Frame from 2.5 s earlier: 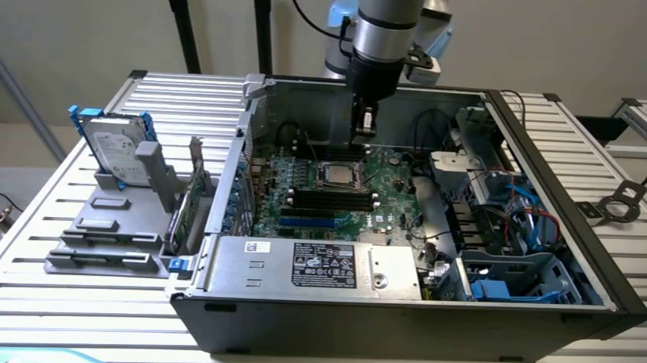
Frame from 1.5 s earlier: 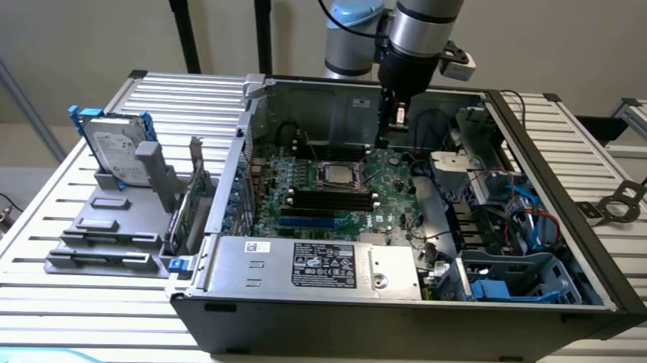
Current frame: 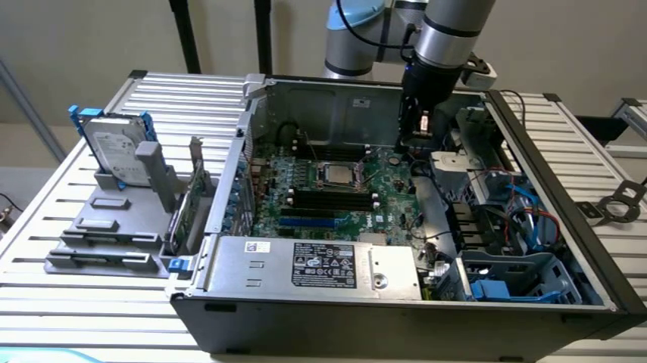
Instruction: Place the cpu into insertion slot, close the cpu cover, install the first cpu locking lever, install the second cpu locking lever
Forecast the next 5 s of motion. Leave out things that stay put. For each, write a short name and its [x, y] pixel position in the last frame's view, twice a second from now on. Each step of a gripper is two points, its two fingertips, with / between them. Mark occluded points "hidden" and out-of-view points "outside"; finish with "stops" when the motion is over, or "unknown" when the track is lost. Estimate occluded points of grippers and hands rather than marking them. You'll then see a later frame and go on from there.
metal CPU locking lever: [372, 175] [372, 175] [372, 175] [372, 175] [372, 175] [372, 175] [370, 174] [367, 172] [363, 170] [358, 170] [352, 171]
gripper: [401, 155]/[401, 155] [399, 157]/[399, 157] [396, 160]/[396, 160] [392, 164]/[392, 163] [386, 164]/[386, 163] [381, 164]/[381, 164] [378, 165]/[378, 165] [372, 165]/[372, 165] [364, 165]/[364, 164] [355, 164]/[355, 164] [344, 165]/[344, 165]

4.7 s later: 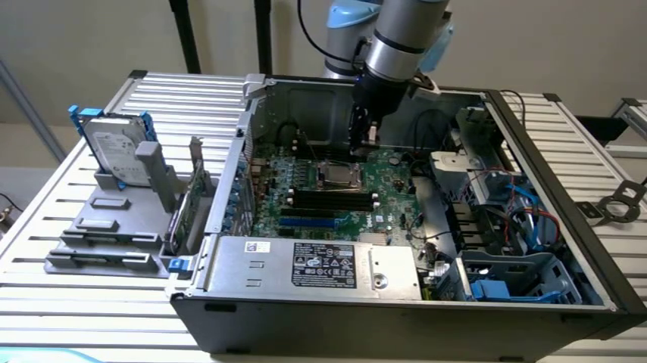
metal CPU locking lever: [356, 169] [350, 172] [344, 175] [342, 179] [340, 182] stops
gripper: [351, 164]/[351, 164] [339, 165]/[339, 165] [326, 169]/[326, 168] [321, 171]/[321, 171] [321, 174]/[321, 173] [320, 176]/[320, 175] [320, 177]/[320, 176] [320, 177]/[320, 177] [319, 175]/[319, 174] [317, 174]/[317, 174] [309, 175]/[309, 175]

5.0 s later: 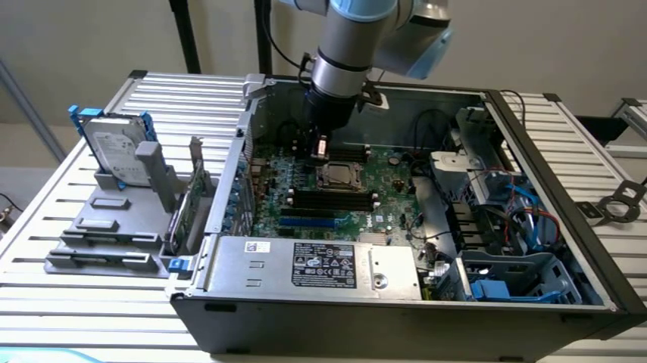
gripper: [309, 175]/[309, 175] [301, 174]/[301, 174] [299, 172]/[299, 172] [299, 172]/[299, 172] [299, 172]/[299, 172] [299, 170]/[299, 170] [299, 163]/[299, 163] [299, 159]/[299, 158] [299, 156]/[299, 156] stops

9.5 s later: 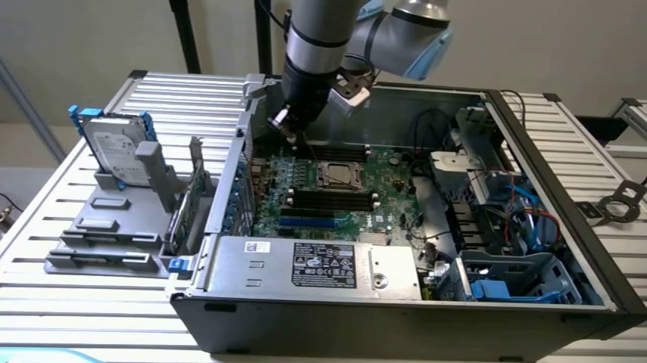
metal CPU locking lever: [310, 147] [310, 147] [310, 147] [310, 147] [310, 147] [310, 147] [310, 147] [312, 146] [314, 146] [320, 146] [328, 149]
gripper: [295, 146]/[295, 145] [295, 145]/[295, 145] [295, 145]/[295, 144] [295, 146]/[296, 146] [296, 146]/[296, 146] [297, 144]/[297, 144] [298, 144]/[299, 144] [301, 144]/[301, 143] [304, 143]/[304, 143] [311, 142]/[312, 142] [323, 141]/[323, 141]

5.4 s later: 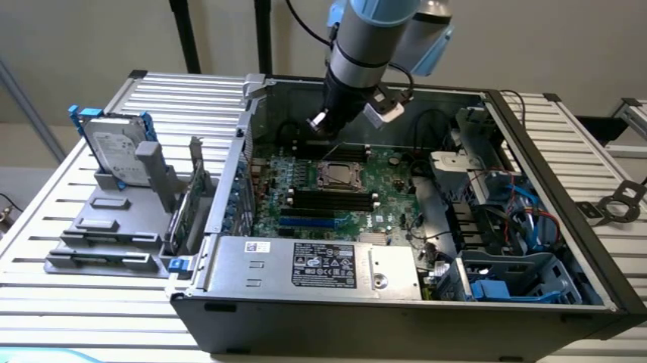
gripper: [330, 142]/[331, 142] [329, 146]/[330, 145] [327, 149]/[327, 149] [324, 152]/[324, 152] [323, 155]/[323, 155] [323, 156]/[323, 156] [323, 157]/[323, 157] [325, 158]/[325, 158] stops

